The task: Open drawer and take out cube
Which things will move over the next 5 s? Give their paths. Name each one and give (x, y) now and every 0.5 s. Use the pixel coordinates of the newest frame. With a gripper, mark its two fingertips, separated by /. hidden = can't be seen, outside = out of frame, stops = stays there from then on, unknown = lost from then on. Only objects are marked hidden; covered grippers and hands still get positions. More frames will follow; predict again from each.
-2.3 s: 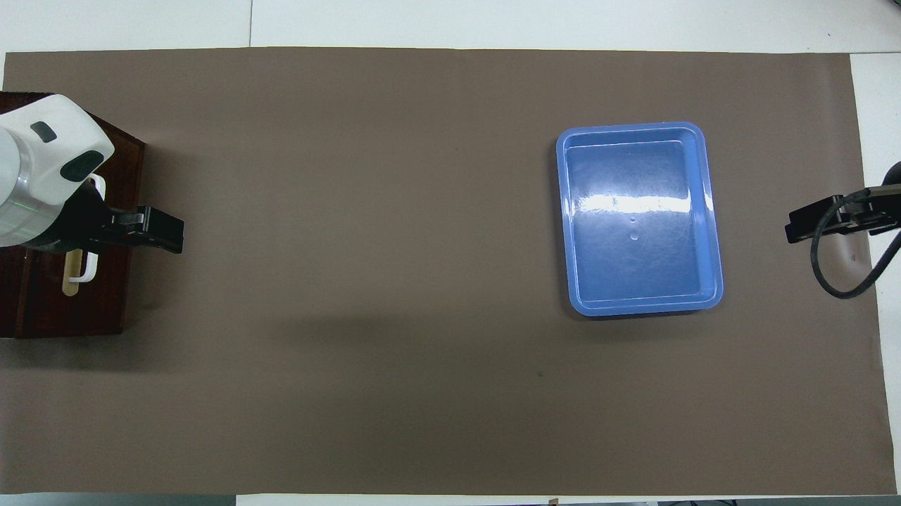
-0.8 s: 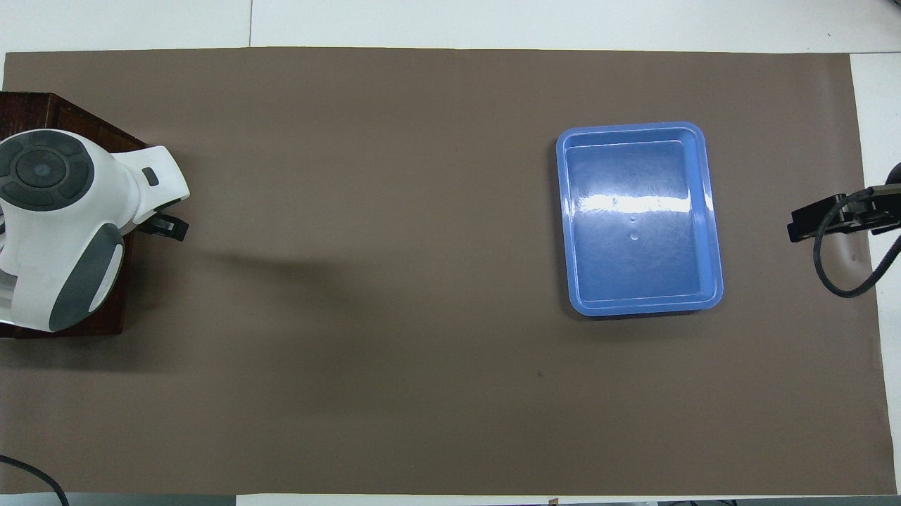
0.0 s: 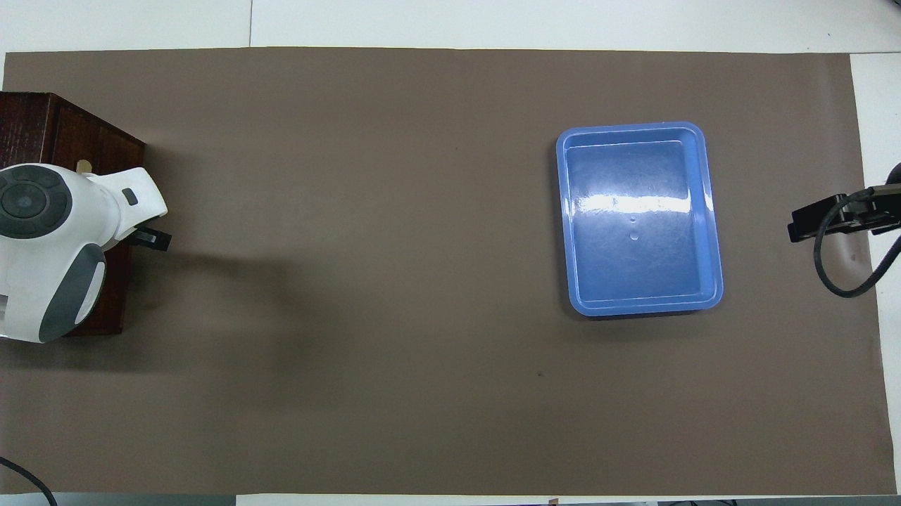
wooden drawer with white handle: (48, 216) (82, 216) (119, 216) stops
yellow cube: hidden hidden hidden (155, 218) (155, 218) (155, 218) (154, 218) (151, 212) (205, 200) (275, 198) (332, 209)
robot's left gripper: (149, 237)/(87, 219) (230, 225)/(170, 218) (301, 228)/(243, 227) (254, 190)/(188, 204) (130, 153)/(84, 199) (140, 172)/(123, 227) (149, 190)/(135, 238) (138, 194)/(128, 226) (182, 175)/(177, 211) (264, 180)/(264, 217) (321, 196)/(325, 232)
robot's right gripper: (872, 225)/(796, 232) (872, 225)/(796, 232) (872, 222)/(796, 229) (876, 222)/(799, 229) (876, 222)/(799, 229) (872, 226)/(796, 232) (839, 245)/(765, 233) (753, 269)/(690, 235) (619, 287)/(576, 233) (496, 282)/(475, 222) (450, 284)/(437, 222)

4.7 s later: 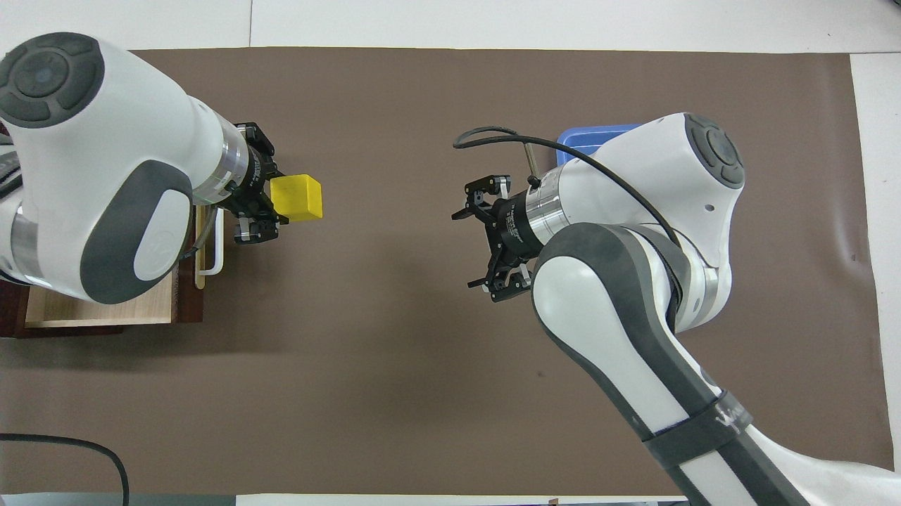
yellow cube: (296, 198) (356, 216) (387, 234) (397, 242) (400, 243) (400, 243) (400, 242) (399, 240) (430, 219) (504, 184) (581, 183)
robot's left gripper: (279, 181)/(281, 218) (341, 202)/(346, 239) (368, 220)/(373, 256) (374, 226)/(378, 262) (376, 228)/(380, 263) (375, 228)/(380, 263) (375, 226)/(380, 262) (373, 219)/(379, 267) (324, 193)/(333, 254) (267, 201)/(274, 258) (250, 204)/(250, 261)
robot's right gripper: (472, 281)/(456, 219) (431, 286)/(417, 225) (424, 280)/(411, 220) (414, 273)/(401, 211) (411, 274)/(399, 213) (408, 268)/(399, 220) (405, 262)/(399, 227) (407, 260)/(401, 224) (422, 245)/(417, 210) (505, 204)/(503, 169) (591, 204)/(586, 173)

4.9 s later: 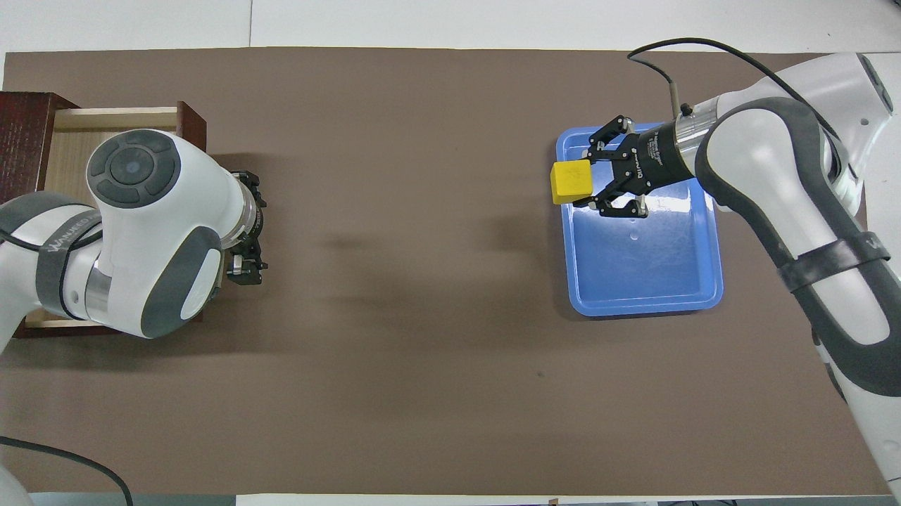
wooden drawer with white handle: (118, 216) (118, 216) (87, 213) (48, 212) stops
yellow cube: (572, 181) (615, 189) (628, 208) (633, 217) stops
robot's left gripper: (257, 206)/(259, 262) (199, 198)/(197, 254) (149, 189)/(148, 246) (63, 187)/(65, 245) (78, 182)/(71, 242) (108, 213)/(62, 268) (140, 253)/(69, 278) (156, 241)/(81, 250) (144, 240)/(67, 245) (146, 242)/(69, 246) (153, 251)/(77, 254)
robot's right gripper: (575, 202)/(571, 169) (618, 208)/(614, 179) (631, 228)/(626, 200) (634, 235)/(628, 207) (646, 246)/(633, 200) (646, 247)/(633, 200) (648, 236)/(634, 187) (657, 227)/(642, 173) (689, 229)/(649, 176) (769, 202)/(698, 195) (840, 198)/(764, 206)

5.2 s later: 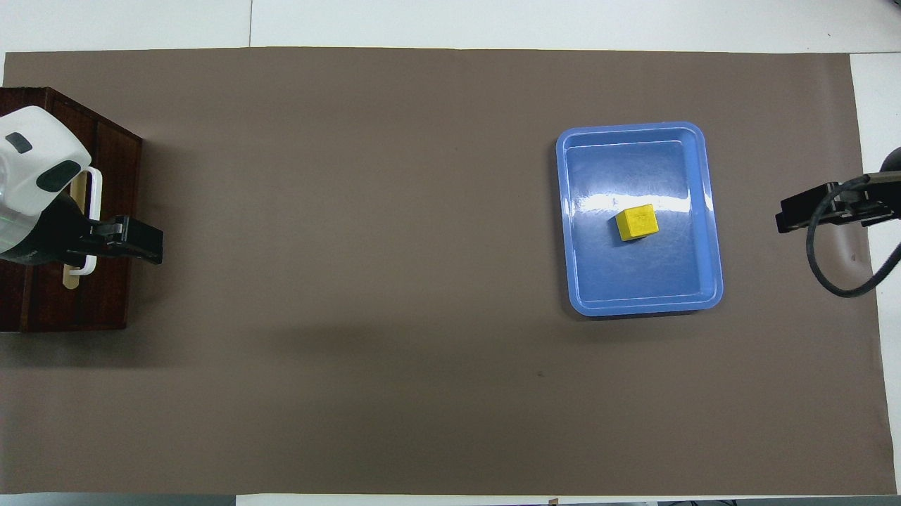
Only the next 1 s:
robot's left gripper: (154, 254)/(78, 257) (154, 243)/(79, 246) (153, 236)/(77, 239)

